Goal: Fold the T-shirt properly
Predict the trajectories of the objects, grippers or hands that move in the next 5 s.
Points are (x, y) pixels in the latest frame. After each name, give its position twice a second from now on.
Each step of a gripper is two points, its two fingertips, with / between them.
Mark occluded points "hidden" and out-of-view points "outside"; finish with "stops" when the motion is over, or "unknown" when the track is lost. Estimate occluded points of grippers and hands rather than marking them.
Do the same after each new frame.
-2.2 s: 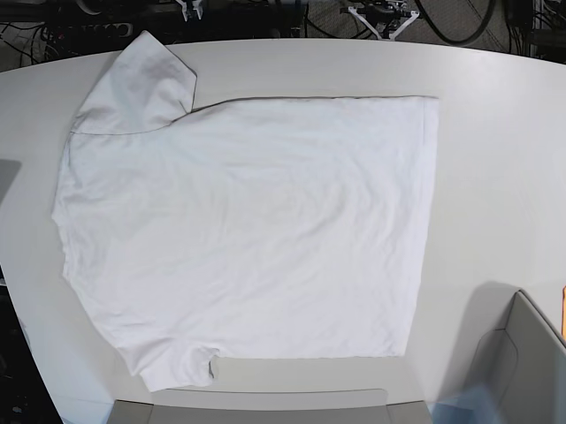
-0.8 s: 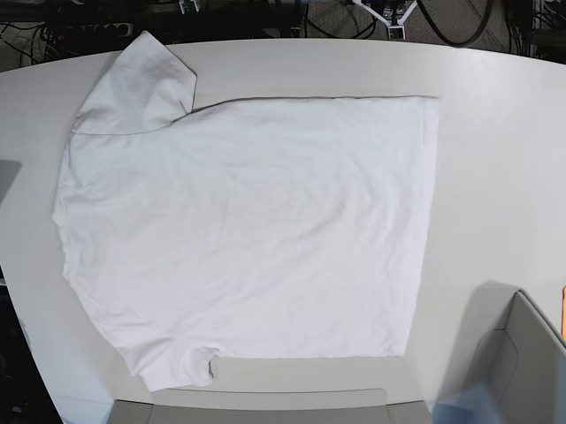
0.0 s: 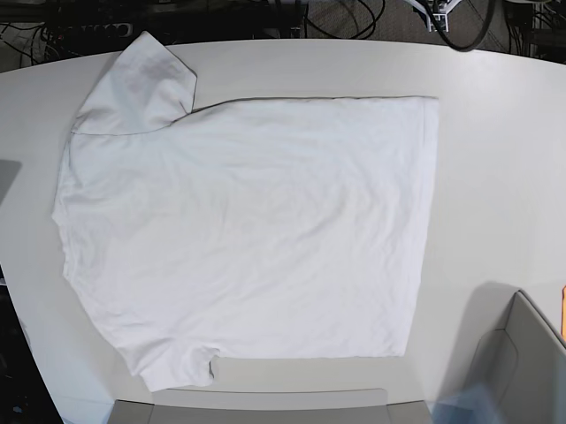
white T-shirt: (238, 222) (238, 222) (238, 222) (238, 222) (238, 222) (238, 222) (238, 222) (238, 222) (238, 222) (246, 211) (257, 197)
robot's left gripper: (419, 6)/(419, 6) (457, 62)/(456, 62) (414, 137)/(413, 137) (400, 142)/(390, 141) (404, 140)/(394, 139) (403, 135)/(393, 134) (401, 121)/(392, 120) (437, 110)/(424, 115) (420, 110)/(408, 116) (405, 110)/(404, 111) (436, 83)/(435, 83)
robot's right gripper: outside (130, 54)/(130, 54) (146, 118)/(146, 118) (118, 104)/(86, 101) (99, 96)/(70, 88) (122, 87)/(95, 78) (133, 90)/(113, 84) (134, 89)/(114, 83) (145, 90)/(125, 85) (146, 85)/(145, 85) (114, 59)/(114, 59)

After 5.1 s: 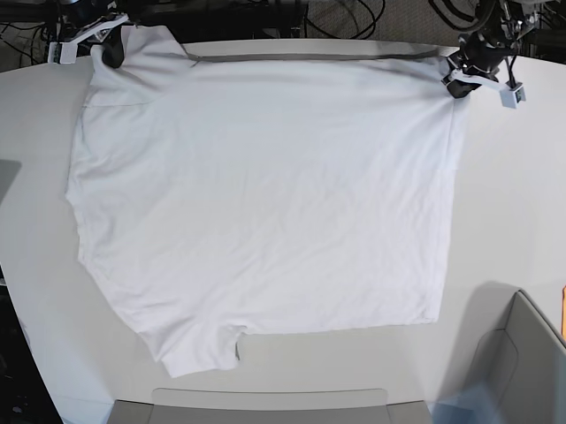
white T-shirt: (259, 194) (259, 217) (259, 235) (261, 244) (263, 249) (263, 249) (263, 249) (263, 244) (264, 211) (266, 169) (267, 155)
robot's left gripper: (443, 83)/(442, 84) (445, 133)/(444, 133) (444, 171)/(443, 172) (444, 202)/(443, 202) (444, 210)/(443, 211) (468, 224)/(462, 229) (415, 199)/(415, 199) (405, 165)/(404, 165) (412, 98)/(412, 98) (418, 33)/(418, 33) (431, 80)/(430, 80)
robot's right gripper: (110, 62)/(109, 61) (105, 117)/(104, 117) (117, 177)/(116, 177) (130, 220)/(130, 220) (141, 230)/(140, 231) (124, 264)/(103, 265) (128, 195)/(126, 195) (128, 190)/(127, 190) (122, 143)/(122, 143) (118, 104)/(118, 104) (86, 172)/(86, 172)

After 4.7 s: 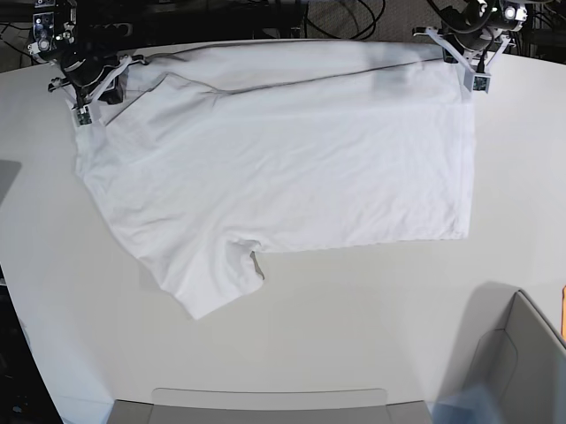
white T-shirt: (267, 155) (267, 155) (270, 152) (270, 148) (270, 147) (270, 147) (271, 147) (272, 147) (272, 147) (274, 149) (279, 153)
robot's left gripper: (435, 46)/(435, 46) (423, 118)/(423, 118) (424, 144)/(424, 144) (433, 164)/(433, 164) (416, 162)/(415, 162) (412, 165)/(411, 165) (422, 201)/(419, 201) (461, 225)/(446, 228) (452, 212)/(437, 214) (445, 212)/(443, 212) (471, 242)/(470, 243)
robot's right gripper: (111, 104)/(110, 104) (99, 209)/(99, 209) (129, 181)/(129, 181) (111, 234)/(89, 235) (126, 264)/(106, 267) (160, 258)/(140, 261) (188, 253)/(169, 259) (185, 252)/(166, 257) (185, 252)/(166, 258) (180, 258)/(180, 258) (169, 317)/(168, 318)

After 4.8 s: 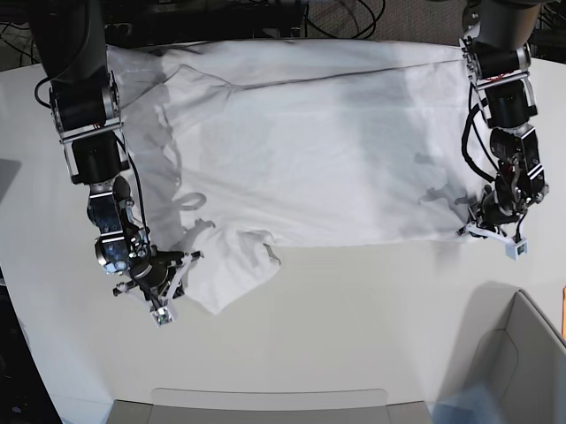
white T-shirt: (274, 152) (286, 154) (295, 154) (291, 139) (288, 127) (289, 124) (287, 124) (287, 123) (287, 123) (274, 125) (295, 124)
robot's left gripper: (462, 223)/(461, 224) (471, 238)/(470, 238) (493, 209)/(492, 209) (491, 180)/(490, 180) (485, 150)/(484, 150) (496, 129)/(494, 129) (490, 106)/(489, 106) (491, 114)/(479, 114) (481, 105)/(471, 108) (431, 104)/(422, 105) (479, 106)/(478, 107)
robot's right gripper: (170, 287)/(169, 287) (170, 318)/(169, 319) (149, 274)/(149, 274) (134, 220)/(133, 221) (113, 184)/(113, 184) (111, 150)/(111, 150) (109, 126)/(109, 126) (111, 131)/(107, 131) (104, 130)/(98, 131) (101, 131)/(95, 132) (101, 134)/(95, 135)

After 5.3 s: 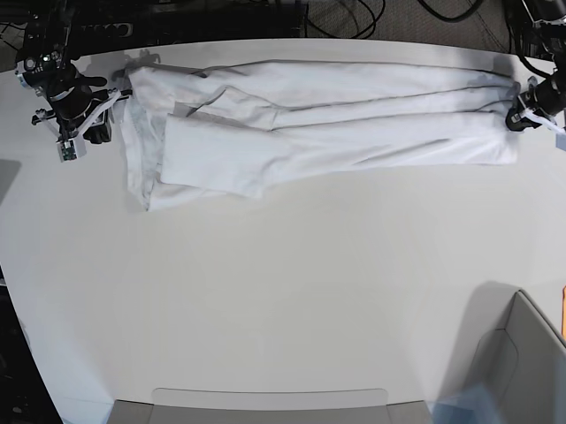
white T-shirt: (309, 123) (311, 120) (311, 120) (311, 120) (312, 121) (313, 122) (313, 122) (311, 122) (309, 122) (318, 118) (325, 116)
robot's left gripper: (506, 107)/(504, 107) (503, 119)/(501, 119) (512, 106)/(504, 107) (516, 111)/(506, 115) (509, 96)/(498, 100) (509, 96)/(500, 100) (515, 98)/(503, 102) (506, 94)/(493, 95) (478, 91)/(477, 91) (528, 91)/(527, 91) (527, 105)/(526, 105)

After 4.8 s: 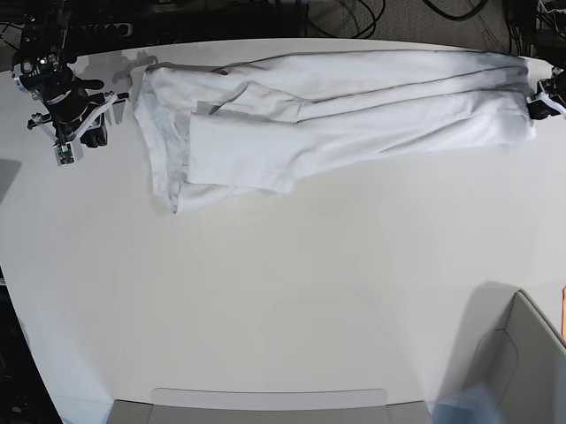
white T-shirt: (325, 116) (325, 116) (325, 116) (323, 117) (315, 124) (301, 135) (307, 133) stops
robot's left gripper: (526, 104)/(526, 104) (541, 96)/(533, 98) (541, 110)/(532, 111) (520, 75)/(511, 76) (491, 94)/(482, 94) (469, 116)/(466, 116) (513, 135)/(511, 135) (515, 151)/(513, 151) (521, 149)/(509, 148) (533, 150)/(521, 150) (512, 142)/(500, 142)

